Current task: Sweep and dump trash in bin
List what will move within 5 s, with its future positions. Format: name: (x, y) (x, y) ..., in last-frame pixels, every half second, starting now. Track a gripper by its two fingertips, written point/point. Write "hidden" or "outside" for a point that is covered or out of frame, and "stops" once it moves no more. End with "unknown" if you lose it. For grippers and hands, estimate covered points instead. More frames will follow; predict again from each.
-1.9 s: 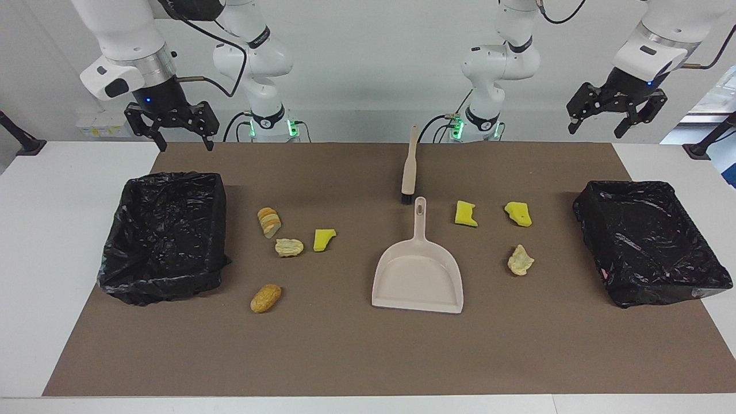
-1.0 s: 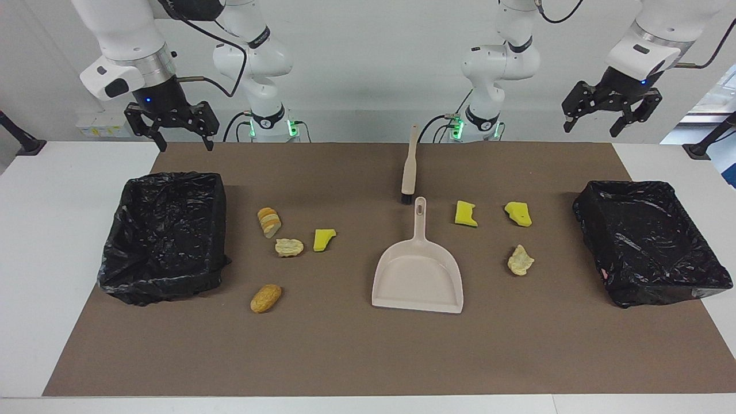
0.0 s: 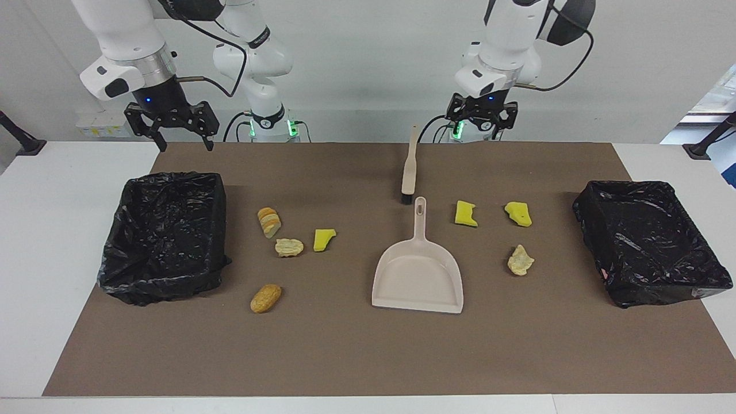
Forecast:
beige hand brush: (409, 166) (409, 166) (409, 166) (409, 166) (405, 166) (428, 175) (472, 196) (519, 201) (560, 233) (556, 257) (543, 241)
yellow sponge piece: (466, 214) (466, 214) (466, 214) (466, 214) (466, 214) (466, 214) (489, 223) (499, 233) stops
robot's left gripper: (457, 132)/(492, 137) (408, 133)/(438, 139) (400, 139)/(426, 145) (402, 140)/(424, 146) (410, 144)/(417, 146) (426, 152)/(433, 153) (466, 171)/(474, 171) (509, 170)/(518, 171) (558, 205)/(569, 207) (568, 226)/(577, 231) (560, 210)/(569, 215)
robot's right gripper: (165, 149)/(208, 148) (165, 149)/(208, 148) (165, 149)/(208, 148) (165, 149)/(209, 148) (168, 149)/(211, 148) (230, 174)/(270, 167) (298, 213)/(333, 203) (366, 219)/(399, 213) (396, 226)/(428, 225) (410, 228)/(425, 227) (408, 227)/(419, 226)

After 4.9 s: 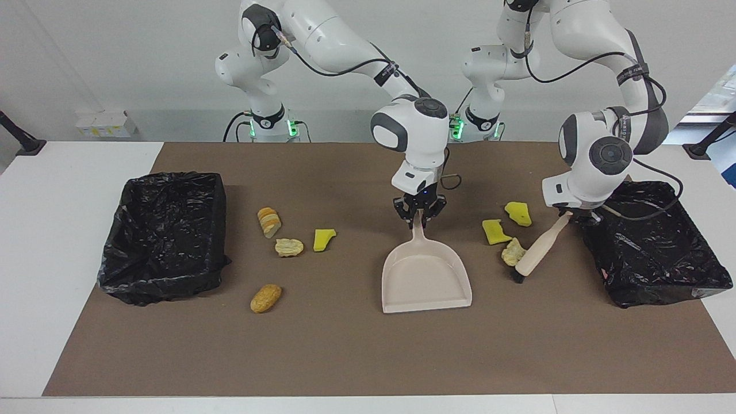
beige hand brush: (544, 244) (542, 234) (563, 213) (560, 195) (531, 188) (523, 209) (512, 220) (504, 222) (487, 221) (441, 210) (430, 207)
beige dustpan: (424, 268) (421, 267) (406, 265) (403, 263) (399, 258) (397, 251) (397, 243) (398, 236) (403, 232) (409, 233) (409, 233)
yellow sponge piece: (496, 232) (493, 231) (492, 231) (492, 231) (491, 231) (482, 230) (474, 228) (468, 226) (453, 221) (416, 213) (408, 216)
yellow sponge piece: (519, 213) (519, 213) (519, 213) (519, 213) (517, 214) (507, 225) (494, 232) (483, 233) (467, 229) (422, 222) (411, 224)
torn croissant piece: (513, 253) (509, 250) (515, 253) (515, 253) (515, 253) (512, 255) (503, 257) (493, 257) (474, 253) (418, 242) (410, 245)
robot's left gripper: (561, 214)/(570, 219) (560, 197)/(569, 202) (558, 179)/(568, 180) (539, 167)/(547, 164) (506, 168)/(512, 164) (499, 191)/(506, 188) (492, 195)/(500, 194) (489, 194)/(498, 194) (477, 192)/(485, 193) (435, 180)/(443, 182) (431, 176)/(439, 178)
robot's right gripper: (410, 228)/(421, 227) (398, 226)/(408, 223) (372, 232)/(380, 226) (363, 234)/(370, 227) (358, 229)/(366, 221) (354, 222)/(360, 216) (352, 216)/(357, 209) (348, 223)/(350, 215) (358, 226)/(359, 217) (363, 228)/(364, 220) (364, 231)/(365, 223)

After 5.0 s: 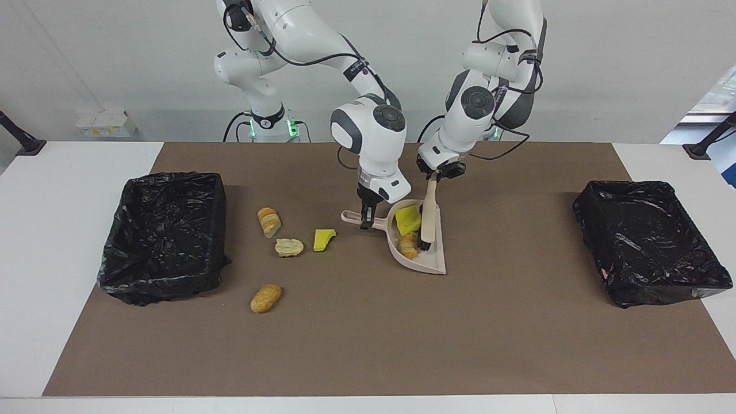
beige hand brush: (429, 207) (444, 198) (438, 190) (420, 175) (404, 162) (400, 160) stops
beige dustpan: (409, 233) (404, 247) (382, 242) (337, 235) (246, 227) (168, 215) (136, 202) (125, 193) (154, 198) (209, 216) (287, 237)
yellow sponge piece: (407, 216) (406, 228) (385, 221) (342, 213) (256, 204) (188, 196) (171, 193) (171, 194) (187, 198) hidden (191, 206)
yellow sponge piece: (411, 224) (421, 241) (400, 235) (356, 227) (269, 219) (199, 214) (181, 217) (169, 219) (168, 220) hidden (167, 220)
torn croissant piece: (409, 245) (406, 259) (384, 255) (341, 249) (253, 242) (191, 237) (193, 239) (194, 240) (193, 240) hidden (190, 240)
robot's left gripper: (431, 176)/(440, 177) (439, 168)/(448, 170) (429, 161)/(438, 161) (405, 142)/(413, 142) (390, 137)/(397, 136) (389, 138)/(397, 138) (385, 141)/(400, 140) (390, 150)/(419, 151) (442, 148)/(479, 152) (501, 131)/(542, 135) (534, 137)/(576, 143)
robot's right gripper: (364, 232)/(365, 224) (356, 239)/(357, 231) (334, 235)/(335, 226) (270, 233)/(272, 223) (181, 227)/(185, 216) (74, 195)/(80, 184) (59, 174)/(62, 164) (46, 158)/(51, 148) (99, 169)/(107, 161) (180, 170)/(193, 165) (269, 187)/(282, 184)

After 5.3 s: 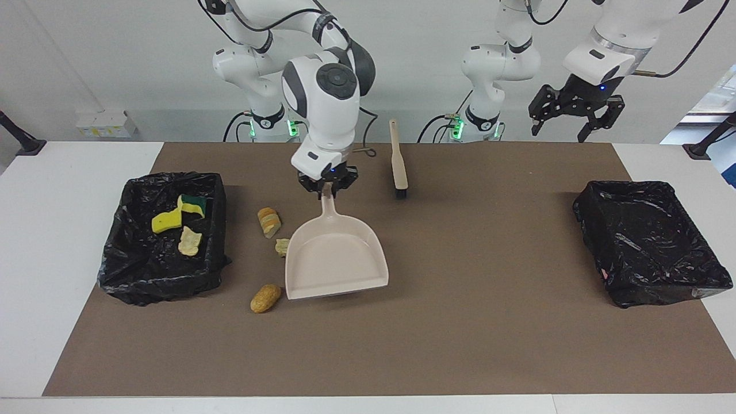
beige hand brush: (398, 161) (398, 161) hidden (398, 161) (398, 161) (398, 161) (398, 161) (397, 161) (393, 162) (371, 167) (310, 187)
beige dustpan: (335, 250) (398, 270) stops
robot's left gripper: (537, 133)/(579, 138) (540, 133)/(582, 138) (540, 133)/(582, 138) (540, 133)/(583, 138) (541, 133)/(583, 138) (541, 133)/(583, 138) (514, 151)/(556, 159) (428, 197)/(465, 204) (389, 228)/(422, 234) (386, 228)/(417, 234) (395, 231)/(406, 233)
robot's right gripper: (328, 199)/(340, 199) (387, 221)/(398, 221) (392, 229)/(403, 229) (390, 211)/(422, 211) (390, 182)/(420, 182) (391, 158)/(419, 159) (382, 139)/(405, 141) (385, 137)/(403, 139) (391, 140)/(398, 141) (365, 145)/(372, 147) (308, 161)/(316, 163)

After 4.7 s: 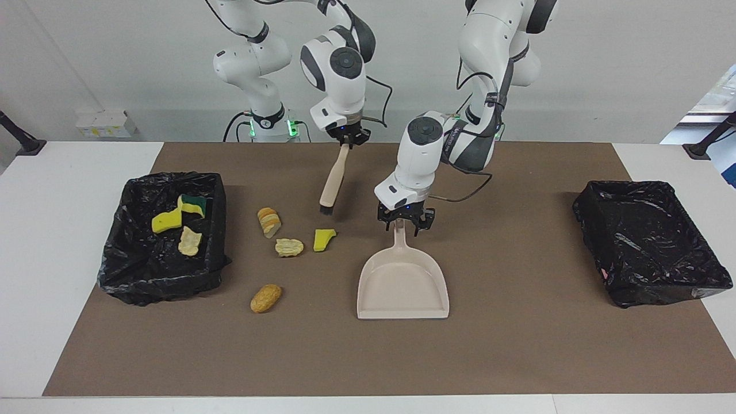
beige hand brush: (336, 175) (286, 199) (253, 197) (272, 201) (309, 208) (294, 212) (289, 223) (343, 218) (362, 218) (319, 227) (272, 247)
beige dustpan: (401, 274) (394, 274) (402, 258) (403, 247) (399, 236) (398, 235) stops
striped bread piece: (269, 221) (269, 221) (269, 221) (283, 229) (315, 239) (314, 238) (314, 238) (350, 226) (373, 222) stops
pale bread piece: (289, 247) (289, 247) (289, 247) (291, 250) (317, 263) (319, 263) (319, 263) (363, 259) (388, 257) (383, 252) (379, 250)
yellow sponge piece: (324, 239) (324, 239) (324, 239) (324, 239) (333, 236) (333, 236) (333, 236) (364, 222) (389, 214) stops
robot's left gripper: (388, 229)/(413, 234) (398, 229)/(408, 231) (419, 211)/(430, 215) (435, 206)/(442, 213) (437, 207)/(442, 216) stops
robot's right gripper: (341, 146)/(349, 148) (279, 172)/(287, 174) (264, 166)/(272, 169) (283, 173)/(291, 175) (308, 176)/(317, 177) (284, 180)/(293, 181) (299, 200)/(307, 200) (342, 190)/(350, 189) (364, 181)/(373, 179) (329, 181)/(338, 180) (248, 212)/(258, 212)

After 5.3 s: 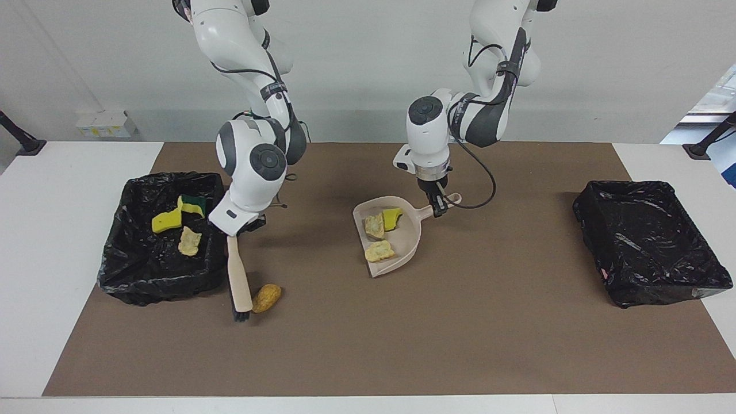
beige hand brush: (237, 271) (296, 271) (327, 256) (371, 234) (360, 226) (369, 205) (398, 188) stops
beige dustpan: (394, 230) (394, 230) (395, 230) (397, 232) (403, 231) (449, 237) (529, 241) (625, 228) (659, 224) (692, 218) (715, 210)
striped bread piece: (375, 224) (375, 224) (377, 223) (383, 220) (389, 219) (433, 224) (509, 228) (601, 217) (629, 213) (652, 215) (657, 231)
pale bread piece: (379, 250) (379, 250) (390, 245) (407, 234) (413, 229) (460, 236) (540, 239) (636, 224) (667, 219) (687, 227) (674, 268)
yellow sponge piece: (392, 217) (392, 217) (393, 216) (395, 215) (402, 215) (449, 222) (526, 226) (617, 213) (646, 208) (673, 204) (688, 204)
golden-brown potato: (267, 298) (311, 276) (342, 263) (389, 244) (397, 244) (443, 251) (527, 256) (627, 241) (654, 239) (669, 244) (651, 265)
robot's left gripper: (433, 208)/(437, 216) (433, 209)/(437, 217) (433, 209)/(437, 217) (439, 211)/(443, 219) (446, 216)/(448, 225) (487, 227)/(490, 236) (589, 224)/(596, 234) (681, 199)/(692, 207) (725, 188)/(735, 196) outside outside
robot's right gripper: (225, 237)/(235, 236) (277, 237)/(286, 236) (328, 218)/(336, 215) (356, 200)/(364, 197) (333, 191)/(342, 189) (363, 170)/(371, 170) (392, 159)/(400, 159) (394, 162)/(403, 162) (383, 157)/(412, 158) (341, 178)/(374, 177) (275, 189)/(311, 183)

